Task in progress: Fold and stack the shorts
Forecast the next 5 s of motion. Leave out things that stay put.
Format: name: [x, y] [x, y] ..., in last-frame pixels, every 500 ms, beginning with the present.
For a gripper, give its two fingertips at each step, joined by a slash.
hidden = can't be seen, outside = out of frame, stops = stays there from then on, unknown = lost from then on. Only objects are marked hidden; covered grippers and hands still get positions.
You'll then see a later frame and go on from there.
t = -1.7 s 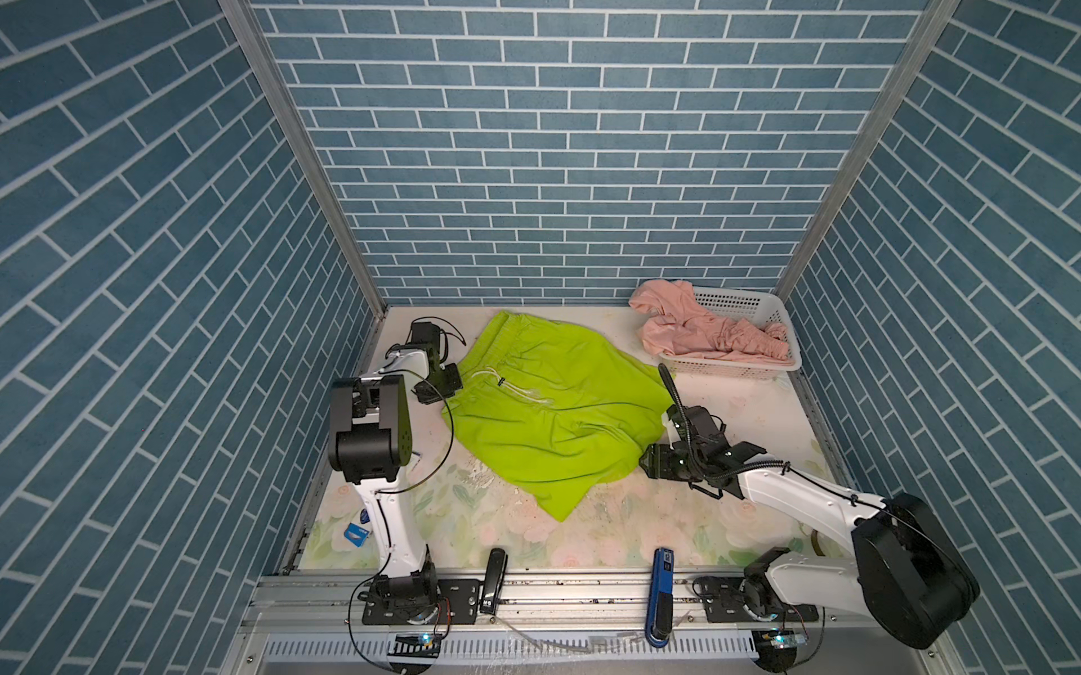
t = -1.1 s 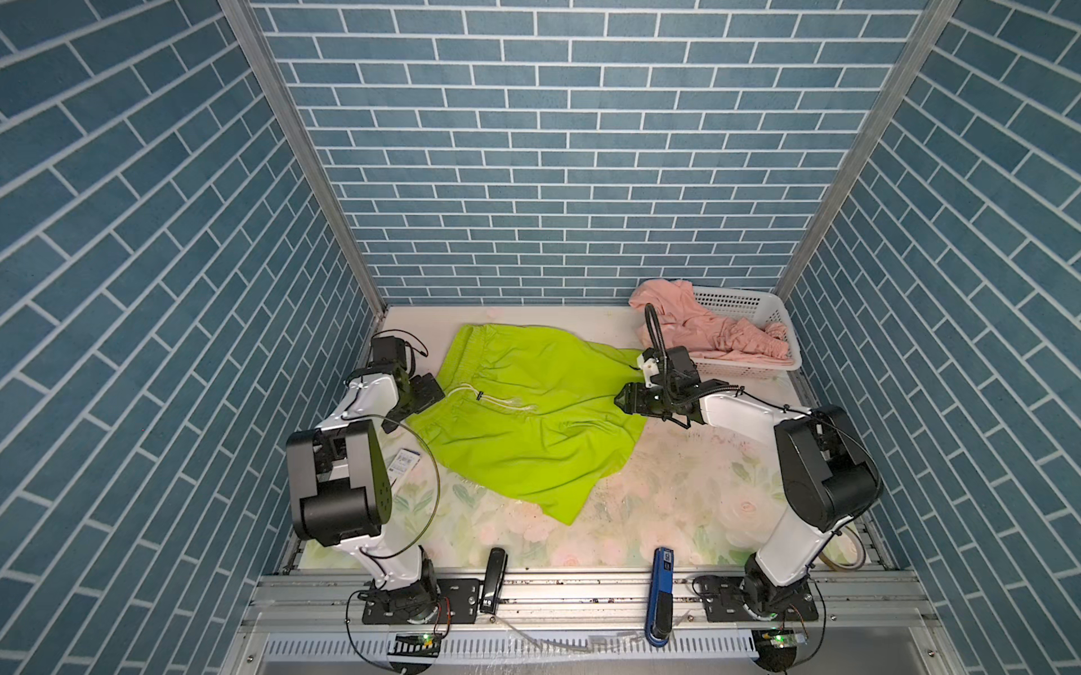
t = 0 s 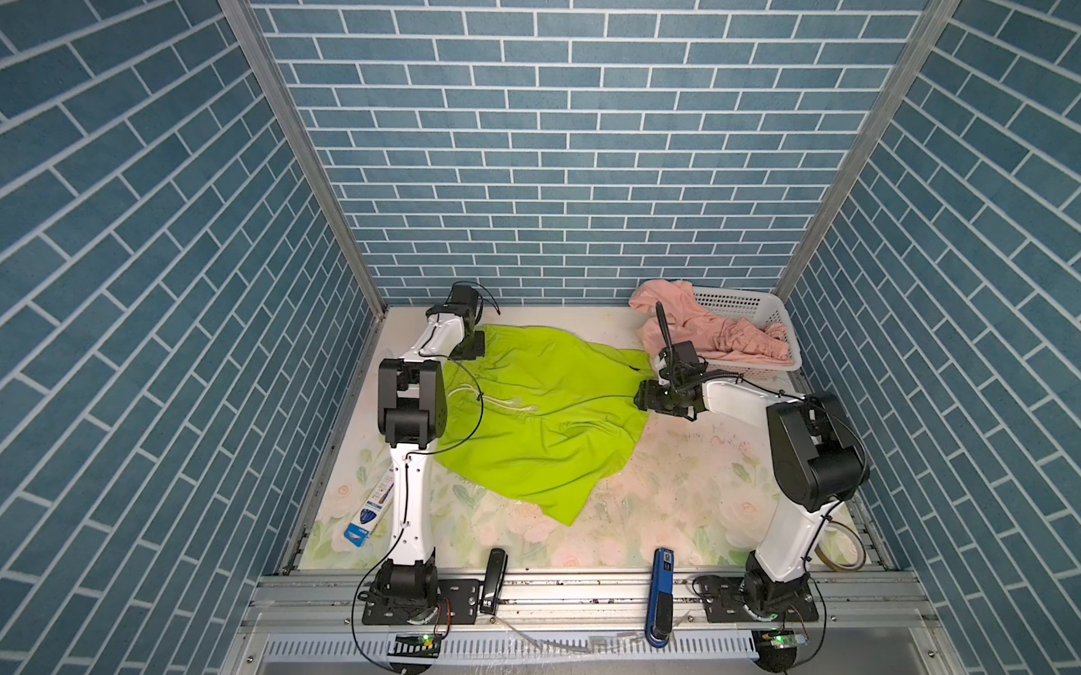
robot's left gripper: [463, 351]/[468, 351] [423, 369]/[423, 369] [454, 348]/[488, 342] [467, 347]/[467, 347] [427, 355]/[447, 351] [416, 361]/[453, 345] [442, 422]/[475, 402] stops
robot's right gripper: [635, 400]/[657, 404] [587, 376]/[607, 376] [615, 380]/[640, 377] [625, 461]/[650, 455] [616, 485]/[640, 478] [572, 513]/[593, 495] [586, 481]/[586, 481] [586, 479]/[593, 463] [614, 494]/[637, 476] [622, 473]/[649, 467] [597, 454]/[610, 449]

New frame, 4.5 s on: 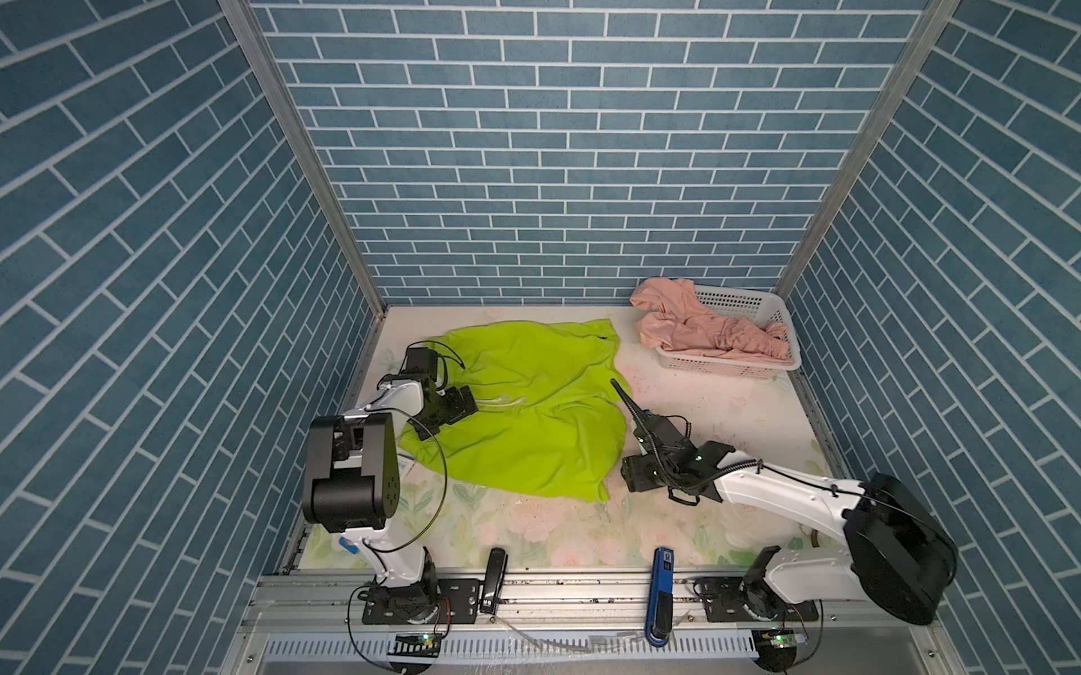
robot's right gripper: [622, 473]/[649, 467] [597, 454]/[610, 449] [550, 456]/[564, 446] [619, 498]/[638, 485] [603, 513]/[621, 496] [606, 484]/[606, 484] [609, 473]/[610, 473] [575, 525]/[580, 499] [609, 469]/[632, 456] [602, 448]/[625, 438] [627, 436]/[627, 436]

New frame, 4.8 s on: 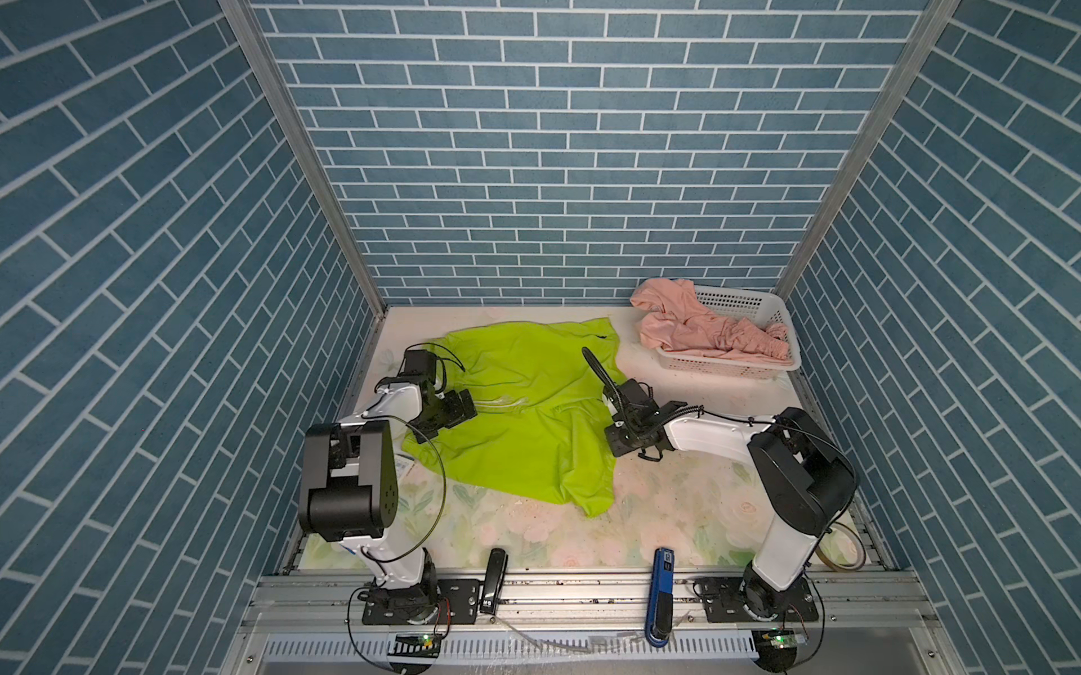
robot's left gripper: [441, 430]/[475, 411] [437, 429]/[472, 411] [434, 424]/[470, 405] [434, 435]/[470, 415] [438, 441]/[473, 420] [438, 443]/[472, 423] [435, 445]/[471, 424] [427, 449]/[462, 423] [428, 465]/[461, 436] [433, 472]/[464, 442] [437, 478]/[466, 448]
robot's right gripper: [615, 439]/[616, 438] [639, 409]/[639, 409] [637, 428]/[659, 417] [619, 529]/[641, 511] [614, 515]/[623, 509] [633, 493]/[633, 493] [637, 502]/[648, 478] [632, 497]/[661, 498] [618, 507]/[639, 524] [618, 494]/[637, 513] [641, 482]/[657, 499]

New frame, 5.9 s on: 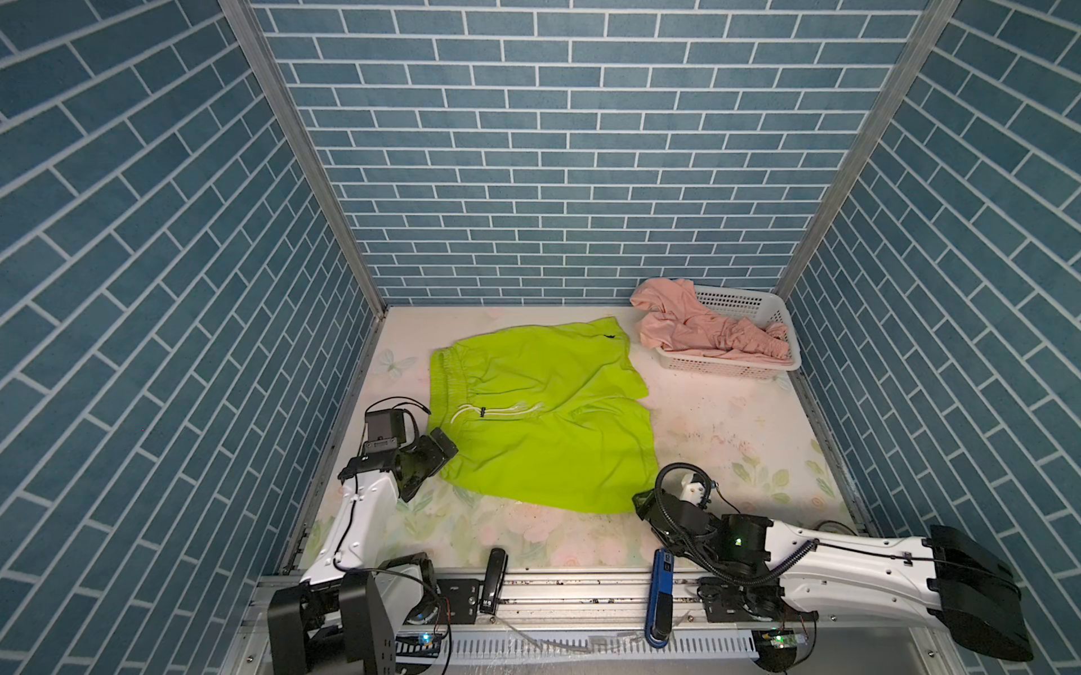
lime green shorts: [544, 413] [546, 411] [548, 405] [549, 409] [549, 416] [549, 420] [534, 415] [525, 410] stops
robot's left gripper: [425, 475]/[455, 444] [430, 470]/[455, 442] [446, 454]/[447, 453] [437, 436]/[439, 435] [430, 452]/[432, 451] [422, 442]/[424, 440] [413, 416]/[415, 415] [412, 396]/[414, 395] [384, 395]/[421, 374] [379, 390]/[418, 365] [388, 407]/[427, 383]
robot's right gripper: [635, 499]/[653, 521] [645, 495]/[645, 495] [654, 475]/[654, 475] [679, 455]/[679, 455] [685, 421]/[685, 421] [658, 390]/[658, 390] [622, 358]/[622, 358] [604, 354]/[604, 353] [594, 352]/[614, 341] [621, 400]/[647, 394] [611, 421]/[633, 420]

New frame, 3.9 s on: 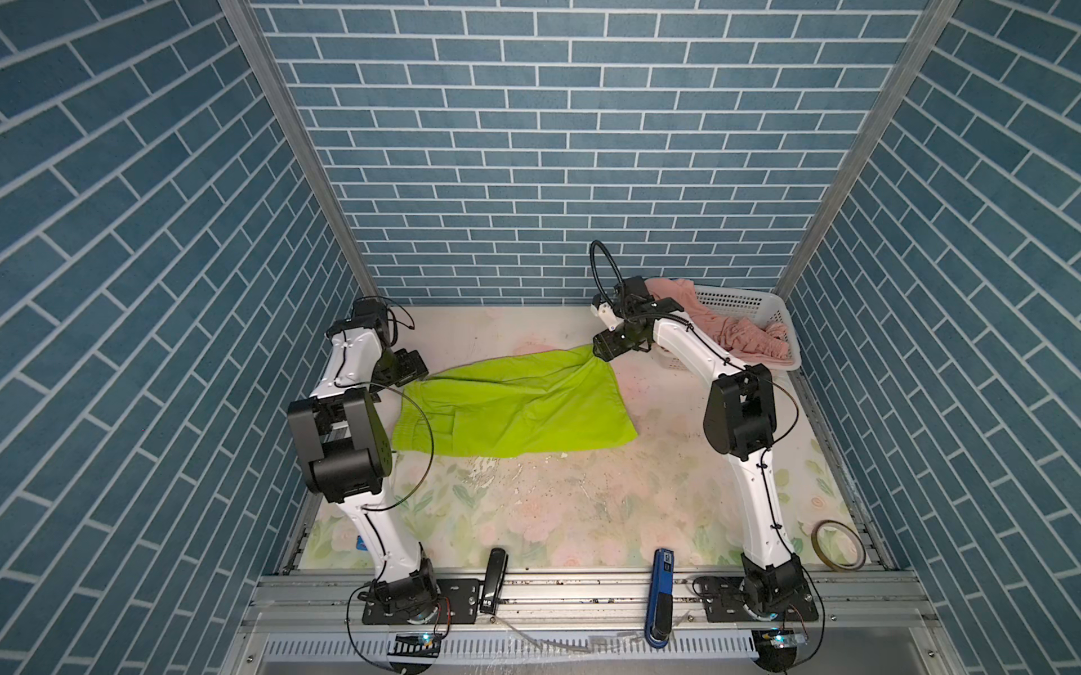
lime green shorts: [522, 407] [521, 407] [521, 407] [536, 417] [554, 427] [560, 431] stops
robot's left gripper: [382, 396]/[420, 376] [375, 382]/[414, 358] [388, 407]/[426, 382] [391, 415]/[431, 391] [441, 425]/[479, 407] [498, 414]/[531, 404] [489, 393]/[523, 384] [473, 399]/[506, 386] [436, 385]/[475, 370] [438, 406]/[476, 390] [439, 411]/[478, 395]
robot's right gripper: [593, 353]/[612, 342] [619, 385]/[644, 378] [611, 420]/[636, 418] [629, 439]/[629, 439] [668, 462]/[691, 465] [599, 430]/[599, 430] [588, 402]/[588, 402] [592, 392]/[593, 392] [625, 422]/[652, 420] [653, 475]/[685, 478] [665, 462]/[665, 462]

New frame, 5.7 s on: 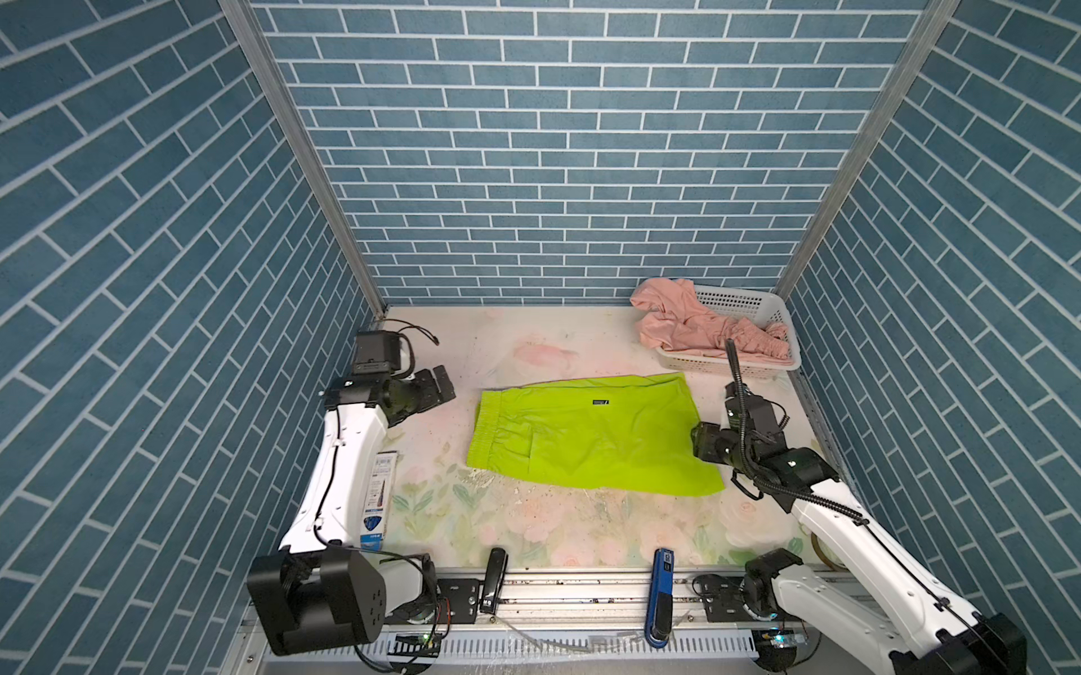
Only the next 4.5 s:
lime green shorts: [595, 434] [595, 434] [595, 434] [593, 434] [592, 434] [593, 434] [600, 435] [601, 435] [573, 437] [529, 439]
robot's left gripper: [412, 404]/[452, 385] [381, 411]/[416, 384] [377, 426]/[410, 396] [380, 429]/[412, 399] [379, 429]/[412, 400] [392, 439]/[421, 408] [450, 440]/[470, 410] [480, 438]/[501, 411] [497, 418]/[498, 417] [425, 405]/[426, 404]
robot's right gripper: [691, 433]/[716, 437] [516, 458]/[535, 430] [484, 468]/[496, 435] [481, 475]/[491, 441] [479, 466]/[487, 440] [492, 451]/[493, 449] [498, 439]/[499, 437] [496, 439]/[498, 437] [493, 447]/[500, 435] [533, 428]/[539, 421]

